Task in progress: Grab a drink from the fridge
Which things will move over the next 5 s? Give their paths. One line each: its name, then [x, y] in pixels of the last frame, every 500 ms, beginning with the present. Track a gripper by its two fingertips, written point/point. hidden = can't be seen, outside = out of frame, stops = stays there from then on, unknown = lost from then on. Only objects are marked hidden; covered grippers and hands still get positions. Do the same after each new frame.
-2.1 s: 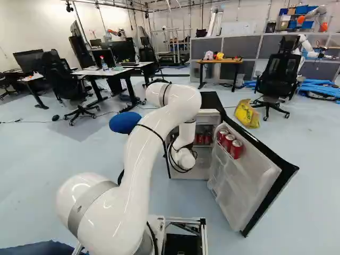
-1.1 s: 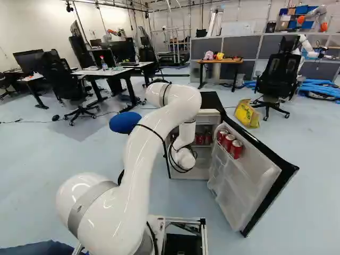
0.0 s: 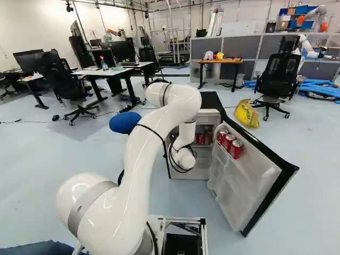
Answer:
robot gripper: [171, 141]/[190, 142] [171, 141]/[190, 142] [171, 141]/[189, 142] [170, 140]/[189, 141] [170, 139]/[188, 141] [170, 138]/[186, 140] [171, 138]/[184, 139] [172, 138]/[181, 139] [173, 138]/[180, 139] [174, 138]/[181, 139] [176, 138]/[183, 139]

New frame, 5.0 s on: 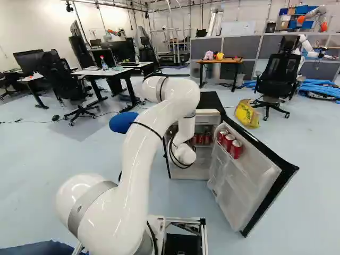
red soda can: hidden hidden hidden hidden [185, 138] [185, 136] [185, 132] [184, 129] [184, 127] [183, 124] [182, 118]
robot gripper: [176, 138]/[183, 139] [177, 138]/[185, 139] [179, 138]/[186, 139] [180, 138]/[188, 139] [181, 138]/[189, 138] [181, 136]/[190, 137] [181, 132]/[190, 133] [180, 129]/[189, 130] [179, 127]/[189, 128] [178, 123]/[188, 124] [178, 118]/[188, 118]

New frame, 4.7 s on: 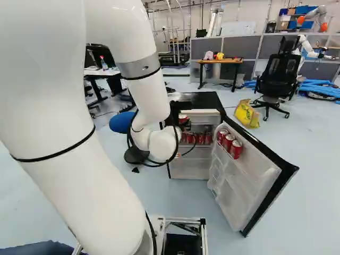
red soda can: [183, 122] [182, 114] [182, 109] [182, 104] [183, 101] [183, 98] stops
robot gripper: [178, 121]/[188, 122] [177, 114]/[188, 115] [177, 109]/[188, 109] [178, 103]/[188, 104] [178, 99]/[188, 100] [178, 96]/[188, 97] [178, 94]/[188, 95] stops

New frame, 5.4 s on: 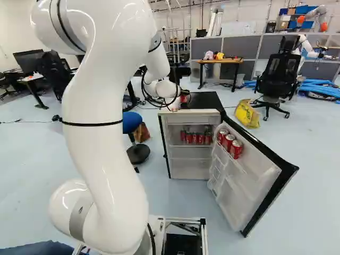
robot gripper: [179, 94]/[188, 94] [179, 95]/[188, 95] [176, 95]/[191, 95] [173, 95]/[195, 95] [175, 95]/[197, 97] [178, 96]/[201, 99] [182, 97]/[204, 102] [188, 99]/[210, 104] [196, 104]/[218, 110] [202, 107]/[226, 118] [208, 109]/[232, 124]

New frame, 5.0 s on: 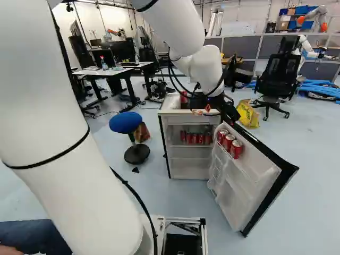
black mini fridge door: [247, 173] [247, 173] [247, 173] [247, 173] [247, 173] [247, 173] [247, 173] [247, 173] [244, 175] [230, 174] [212, 171]
robot gripper: [208, 109]/[232, 124] [214, 113]/[236, 130] [222, 113]/[246, 131] [231, 113]/[256, 131] [238, 113]/[263, 132] [242, 116]/[265, 134] [244, 121]/[265, 139] [243, 125]/[264, 143] [240, 128]/[261, 147] [238, 131]/[259, 150] [237, 133]/[257, 152]

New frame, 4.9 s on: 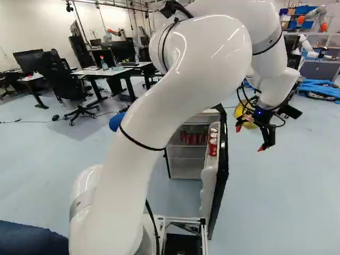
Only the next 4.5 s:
black mini fridge door: [216, 173] [205, 167] [199, 163] [196, 161] [193, 159] stops
robot gripper: [237, 132]/[258, 151] [235, 136]/[255, 156] [231, 142]/[253, 162] [229, 150]/[257, 168] [229, 155]/[262, 168] [229, 157]/[264, 162] [224, 155]/[258, 152] [216, 155]/[247, 148] [207, 152]/[235, 142] [199, 147]/[223, 135]

